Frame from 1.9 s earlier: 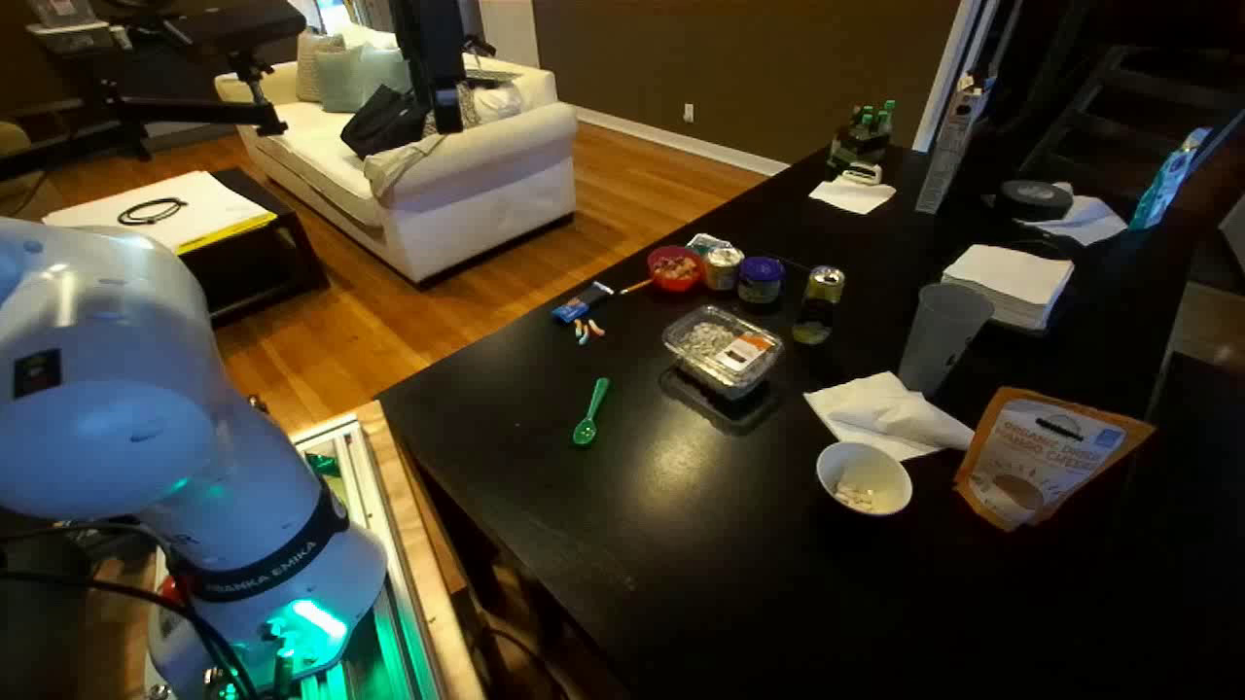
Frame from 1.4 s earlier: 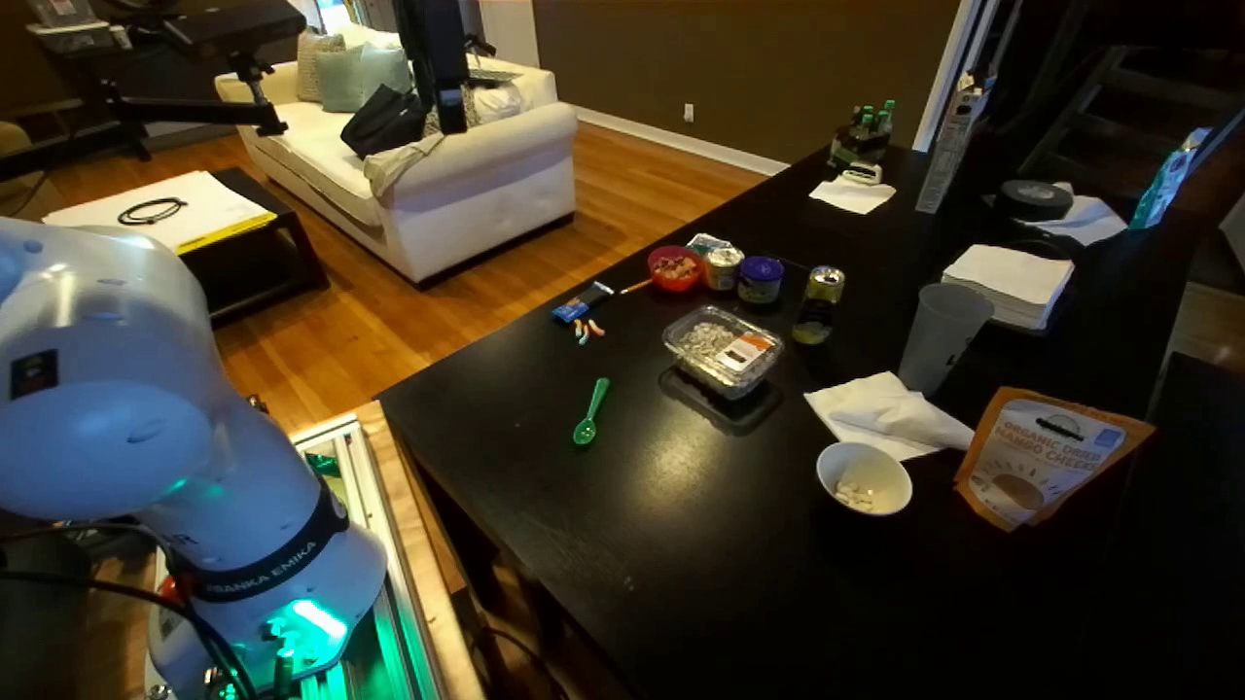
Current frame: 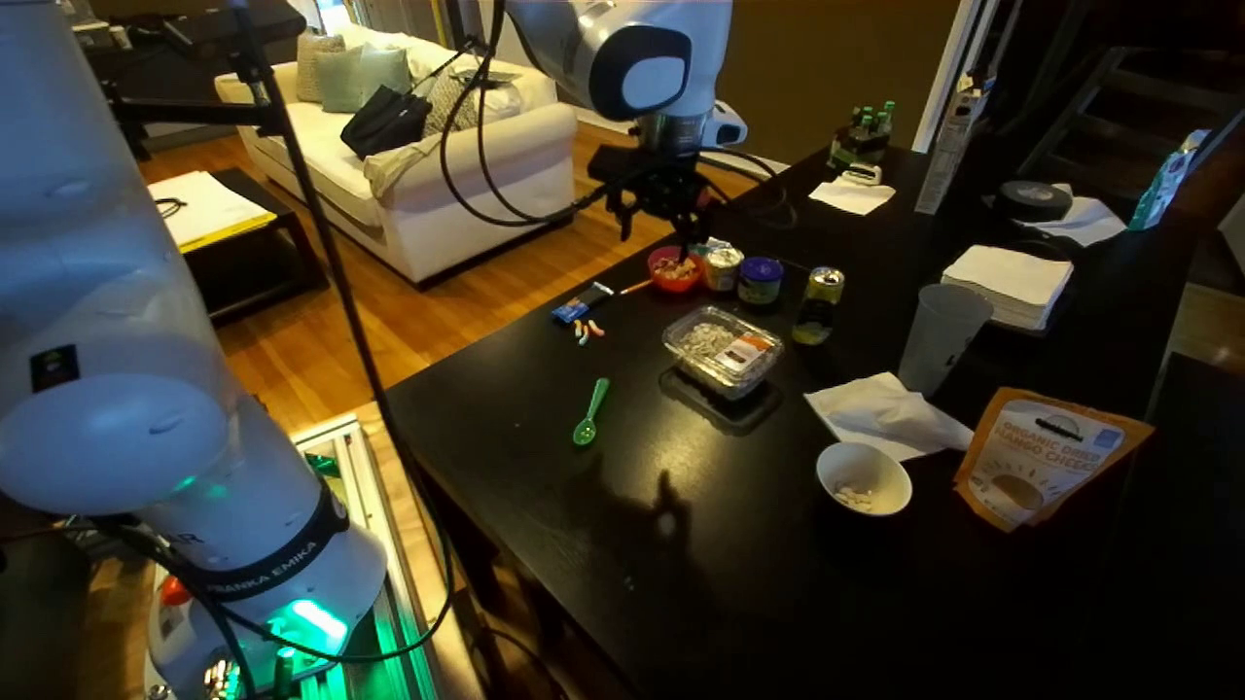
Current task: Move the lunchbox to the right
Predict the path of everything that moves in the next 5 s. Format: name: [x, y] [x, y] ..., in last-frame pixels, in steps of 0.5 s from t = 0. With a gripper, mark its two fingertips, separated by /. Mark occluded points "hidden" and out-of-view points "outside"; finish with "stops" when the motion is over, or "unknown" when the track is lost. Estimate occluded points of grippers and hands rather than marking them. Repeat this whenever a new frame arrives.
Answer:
clear plastic lunchbox: [722, 352] [722, 352] [722, 352] [722, 352] [722, 352] [722, 352] [722, 350] [722, 346] [725, 344] [730, 343] [753, 347]
gripper: [683, 259]/[630, 241] [687, 258]/[635, 239] [754, 297]/[704, 275] [799, 341]/[752, 316] [805, 366]/[761, 339] [798, 377]/[756, 345] [780, 378]/[746, 346] [771, 360]/[756, 343] [766, 360]/[766, 359] [766, 363]/[766, 363] [796, 362]/[796, 362]

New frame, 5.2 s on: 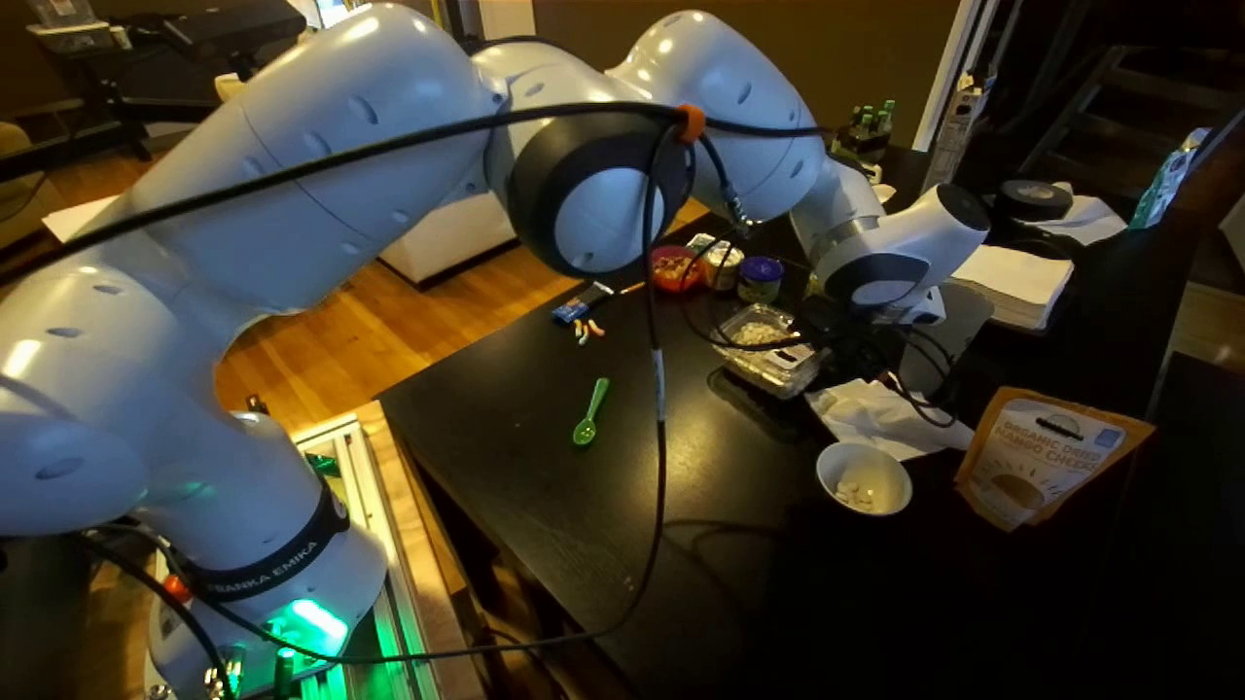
clear plastic lunchbox: [768, 350] [750, 372] [738, 379] [725, 384] stops
gripper: [811, 367]/[811, 367] [793, 399]/[793, 399] [772, 418]/[769, 415] [787, 412]/[760, 389] [809, 399]/[765, 362] [791, 388]/[768, 369] [764, 389]/[764, 388] [757, 393]/[756, 393] [753, 393]/[752, 393] [754, 392]/[753, 392] [766, 373]/[765, 373]

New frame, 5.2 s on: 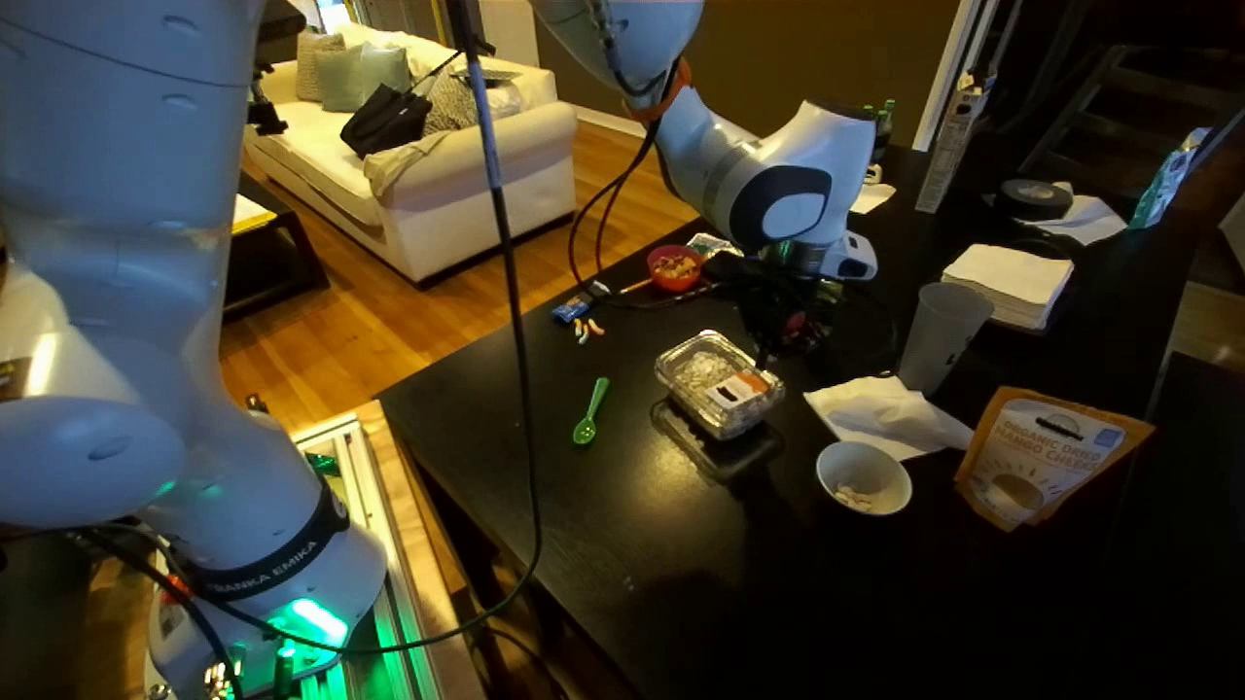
gripper: [764, 370]/[764, 369] [736, 376]/[735, 375] [734, 377]/[734, 377] [724, 403]/[723, 402] [725, 408]/[725, 407] [726, 377]/[725, 376] [694, 340]/[693, 340] [687, 337]/[687, 337] [698, 336]/[698, 335] [707, 331]/[707, 331] [704, 353]/[703, 353]

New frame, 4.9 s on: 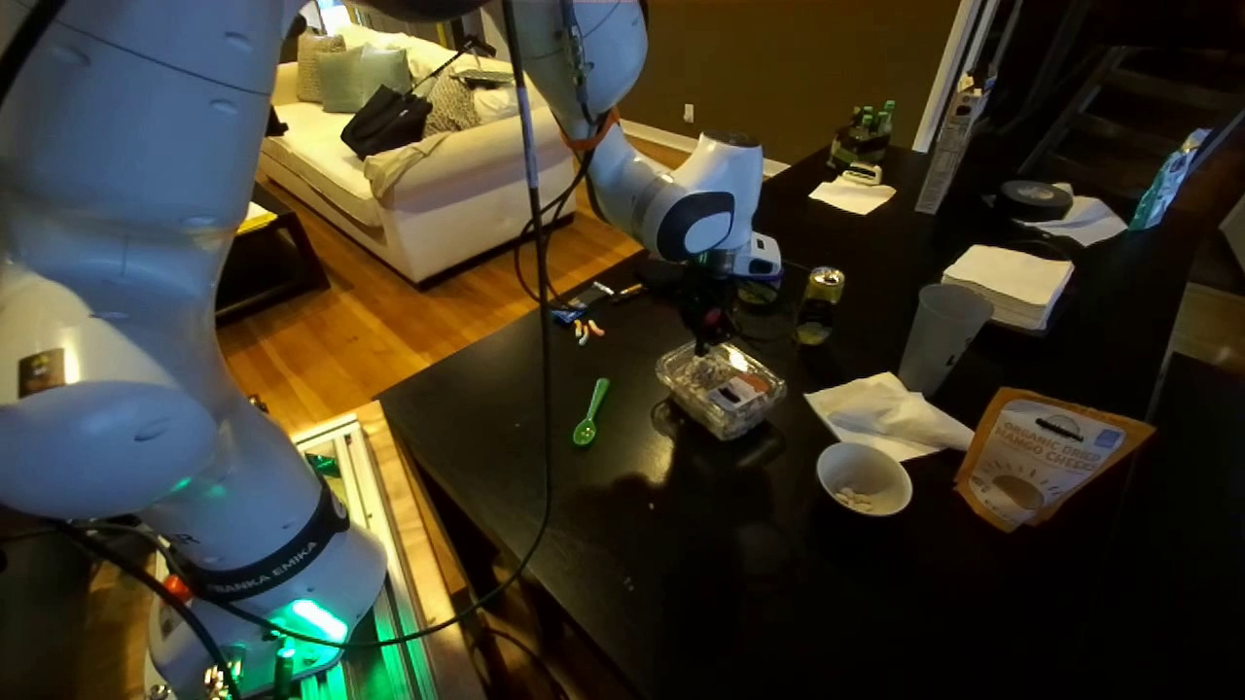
gripper: [703, 354]/[703, 353] [706, 350]/[706, 350] [719, 333]/[719, 333] [717, 337]/[717, 337] [715, 346]/[714, 346] [726, 329]/[725, 328] [726, 307]/[726, 306] [715, 341]/[715, 341] [719, 345]/[719, 344] [728, 343]/[728, 343] [739, 333]/[738, 333]

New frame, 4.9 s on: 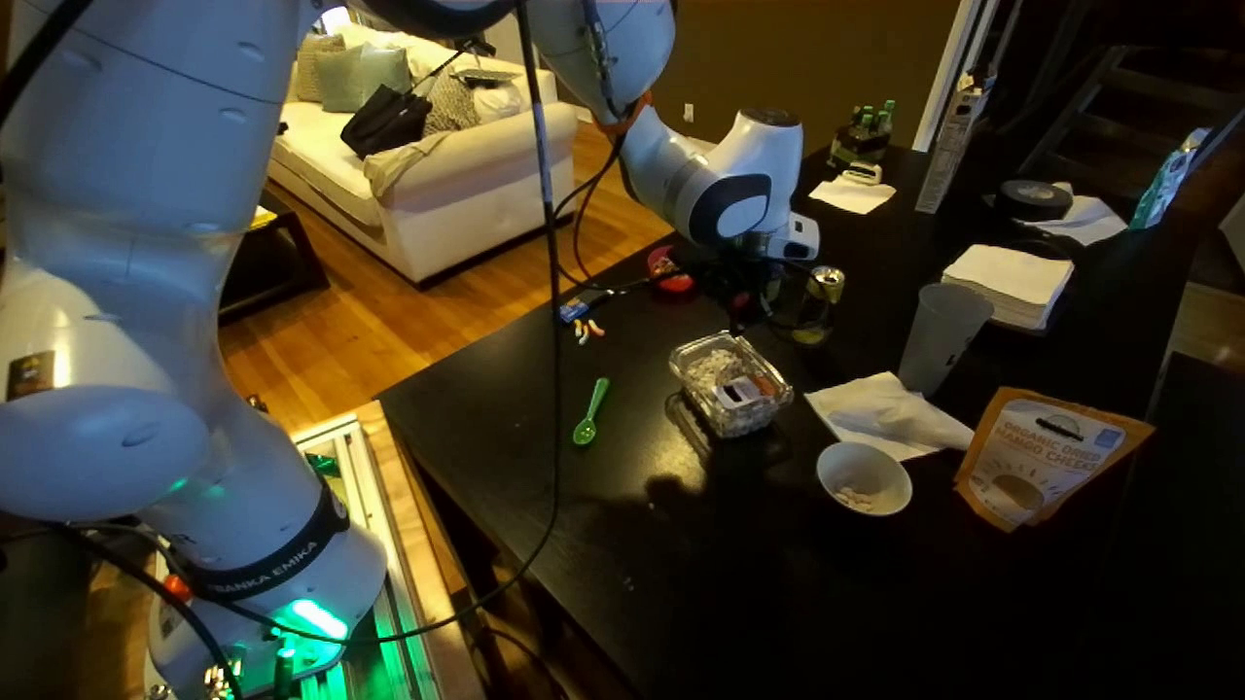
gripper: [737, 336]/[737, 335] [731, 350]/[730, 349] [727, 356]/[727, 356] [726, 359]/[726, 359] [726, 360]/[726, 360] [726, 360]/[726, 360] [727, 360]/[726, 359] [726, 363]/[726, 363] [728, 362]/[728, 362] [734, 357]/[734, 357] [755, 329]/[738, 315]

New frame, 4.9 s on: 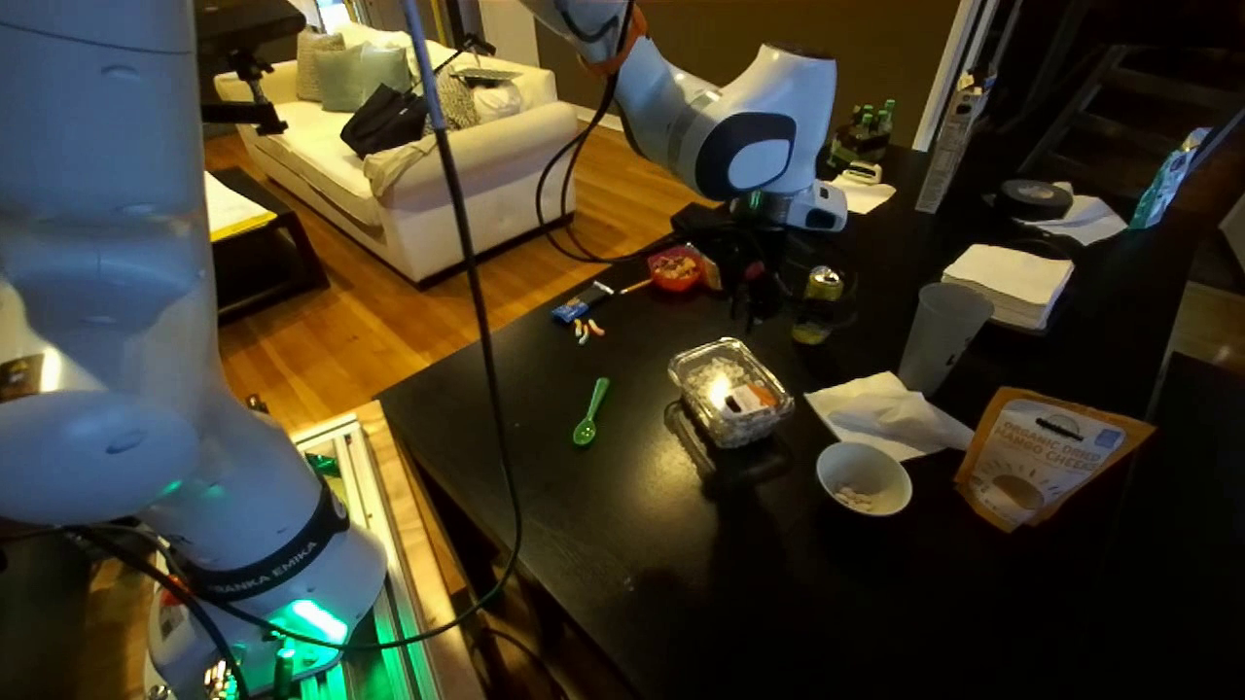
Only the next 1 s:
gripper: [753, 333]/[739, 321] [759, 329]/[721, 300] [761, 337]/[718, 303]

